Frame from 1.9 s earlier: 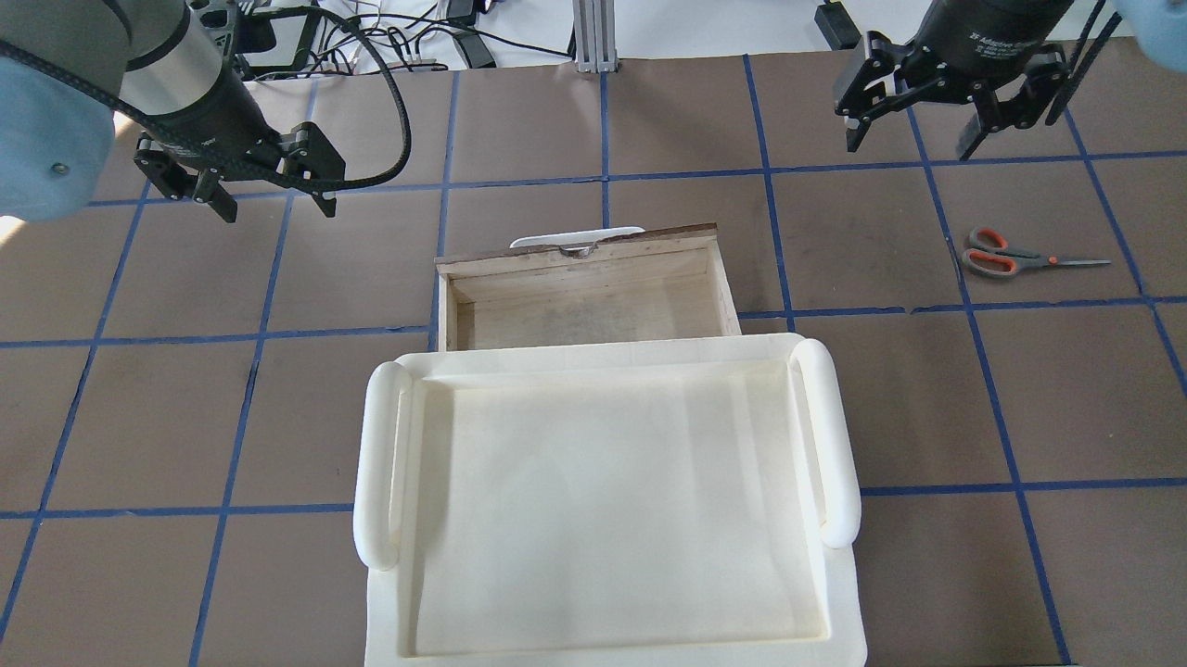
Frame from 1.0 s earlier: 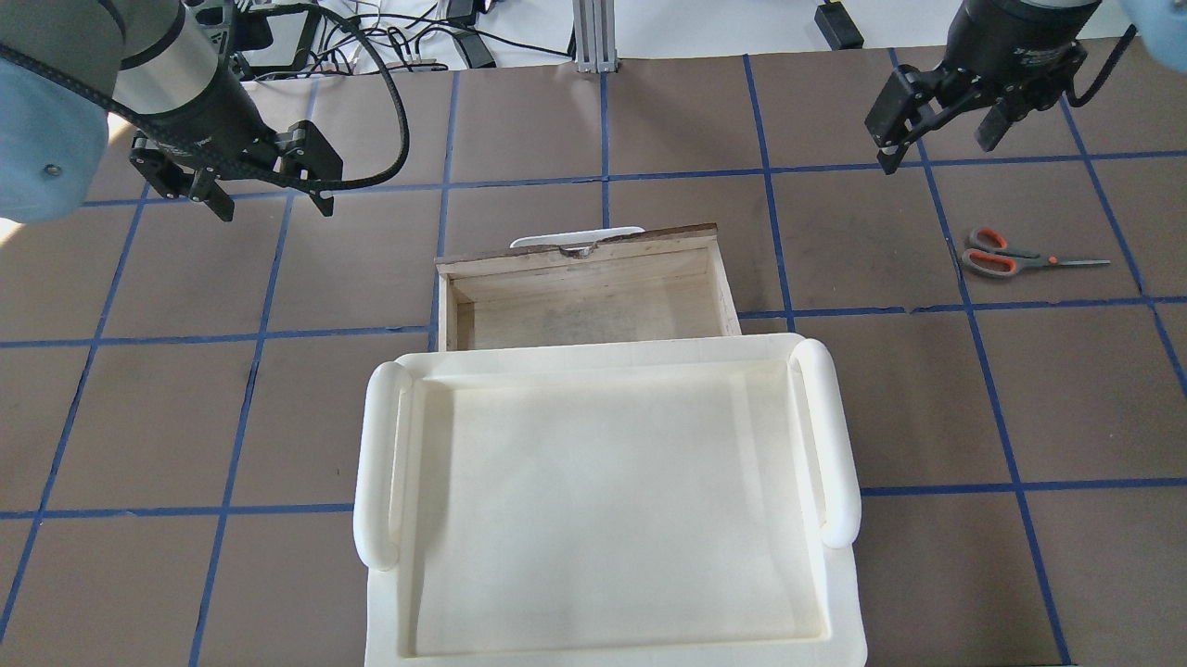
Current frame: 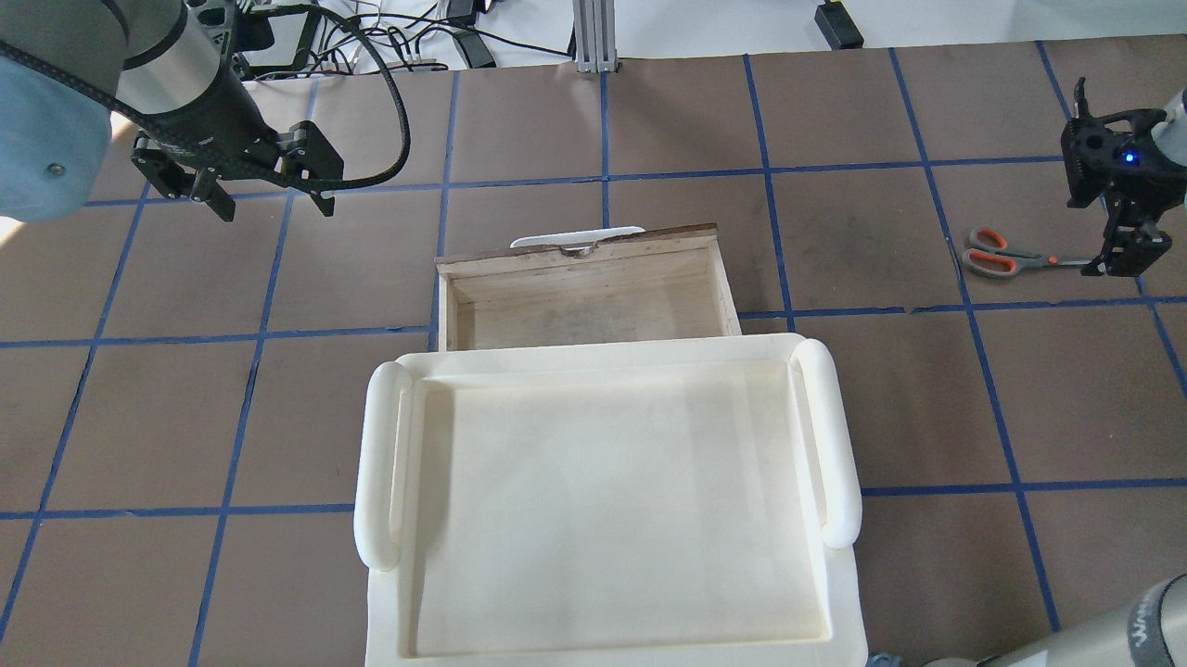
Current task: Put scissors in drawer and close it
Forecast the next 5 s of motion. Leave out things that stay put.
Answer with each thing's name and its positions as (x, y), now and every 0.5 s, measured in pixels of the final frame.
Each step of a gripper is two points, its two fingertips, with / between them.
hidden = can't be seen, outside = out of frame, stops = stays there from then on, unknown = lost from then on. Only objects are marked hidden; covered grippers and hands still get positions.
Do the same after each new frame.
orange and grey scissors: (1024, 258) (1024, 258) (1024, 258) (1024, 258) (1024, 258) (1027, 265) (1030, 257) (1053, 207) (1006, 141) (813, 147) (650, 222)
robot's right gripper: (1093, 268)/(1081, 205) (1059, 288)/(1043, 229) (1052, 270)/(1036, 220) (1044, 280)/(1025, 227) (1040, 281)/(1023, 233) (1052, 280)/(1039, 250) (1051, 267)/(1044, 252) (1081, 208)/(1074, 190) (1034, 136)/(1029, 113) (816, 163)/(818, 139) (645, 258)/(647, 235)

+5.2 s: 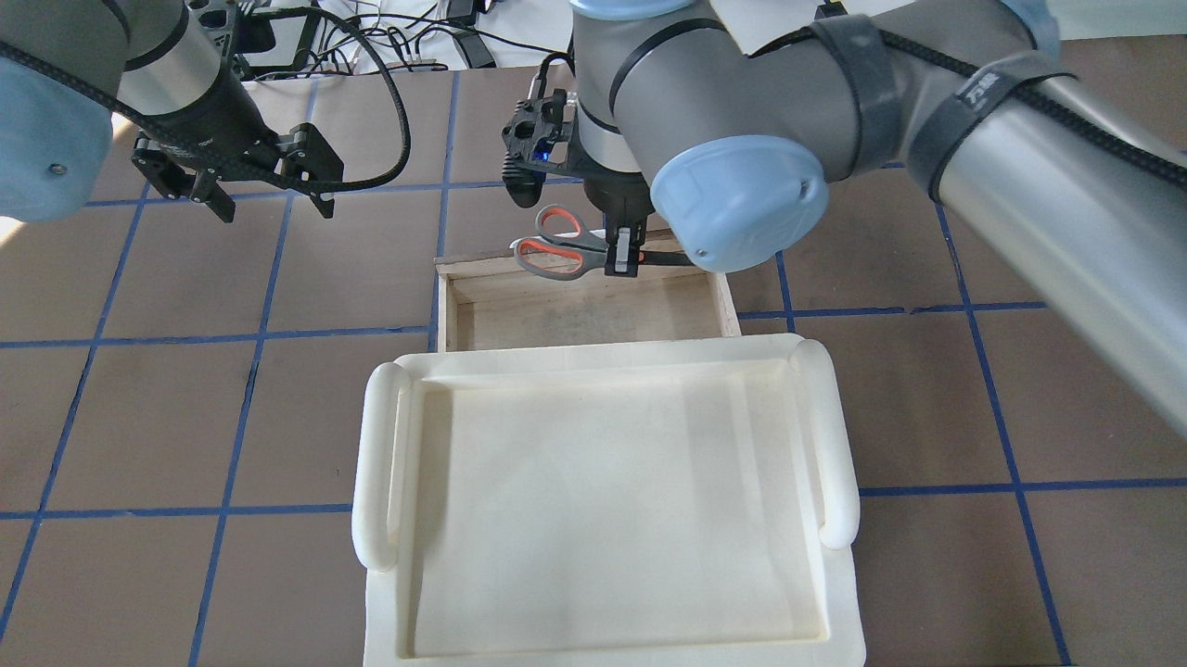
orange and grey scissors: (606, 250) (590, 278) (574, 306) (571, 314) stops
robot's left gripper: (233, 215)/(326, 211) (234, 216)/(326, 211) (230, 214)/(323, 209) (227, 214)/(319, 209) (228, 212)/(319, 207) (233, 211)/(323, 206) (233, 209)/(323, 203) (232, 208)/(322, 203) (229, 207)/(320, 202) (231, 204)/(321, 199) (232, 190)/(323, 183)
robot's right gripper: (611, 283)/(613, 260) (591, 303)/(588, 282) (593, 318)/(590, 298) (592, 324)/(589, 304) (592, 329)/(590, 310) (593, 331)/(591, 311) (593, 330)/(591, 311) (593, 333)/(592, 314) (594, 345)/(590, 303) (595, 334)/(590, 265) (709, 260)/(711, 184)

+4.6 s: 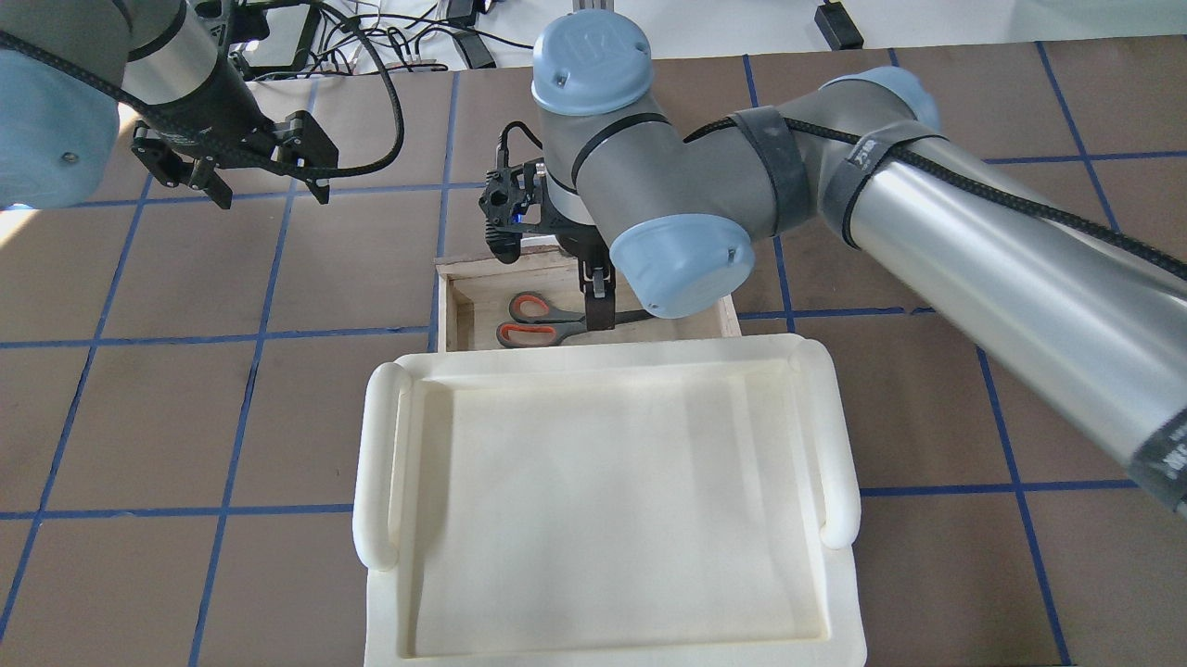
wooden drawer with white handle: (586, 300) (586, 300) (586, 300) (586, 300) (586, 300) (586, 300) (586, 300) (587, 303) (589, 306) (590, 312) (591, 324)
robot's left gripper: (230, 201)/(321, 196) (236, 181)/(327, 172) (312, 150)/(397, 140) (410, 161)/(484, 151) (469, 190)/(537, 180) (491, 224)/(557, 217) (493, 242)/(560, 235) (491, 254)/(559, 246) (494, 257)/(563, 247) (493, 259)/(563, 249) (493, 267)/(563, 257)
robot's right gripper: (604, 317)/(600, 246) (768, 237)/(772, 161) (845, 220)/(883, 150) (841, 188)/(927, 150) (845, 174)/(948, 165) (851, 168)/(956, 167) stops

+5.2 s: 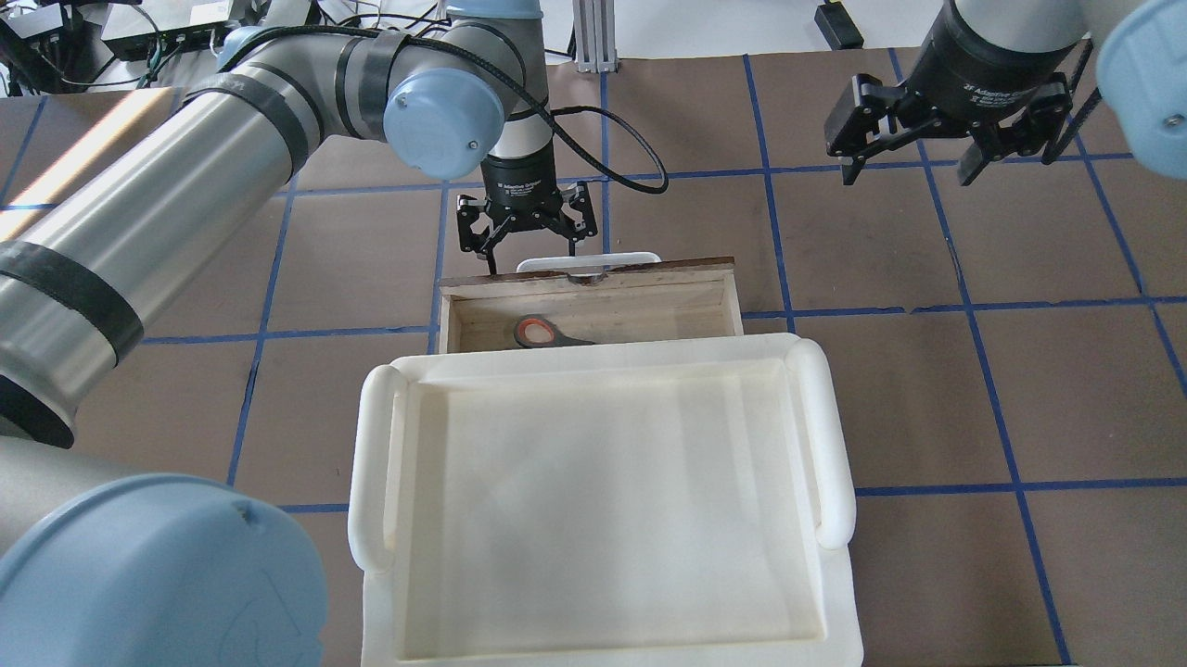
wooden drawer with white handle: (592, 328) (592, 338) (594, 350) (595, 362) (595, 365) (595, 369) (595, 379) (595, 385) hidden hidden hidden
robot's left gripper: (494, 272)/(566, 263) (493, 281)/(565, 273) (496, 295)/(569, 286) (495, 304)/(569, 296) (494, 302)/(568, 293) (498, 302)/(572, 294) (503, 324)/(577, 318) (499, 340)/(574, 335) (496, 354)/(573, 349) (498, 368)/(575, 364) (497, 374)/(575, 369)

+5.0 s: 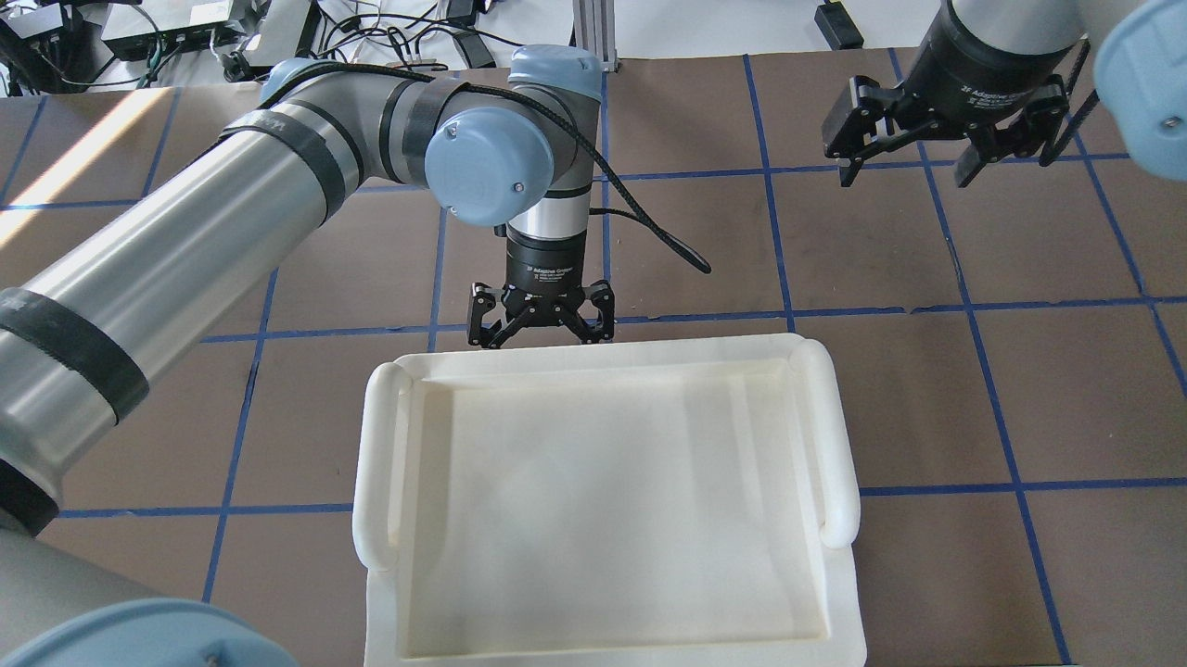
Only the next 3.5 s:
robot's left gripper: (497, 374)/(574, 369) (495, 359)/(573, 353) (456, 253)/(533, 239) (339, 146)/(419, 133) (229, 110)/(317, 99) (199, 151)/(292, 142) (184, 167)/(279, 160) (195, 172)/(288, 164)

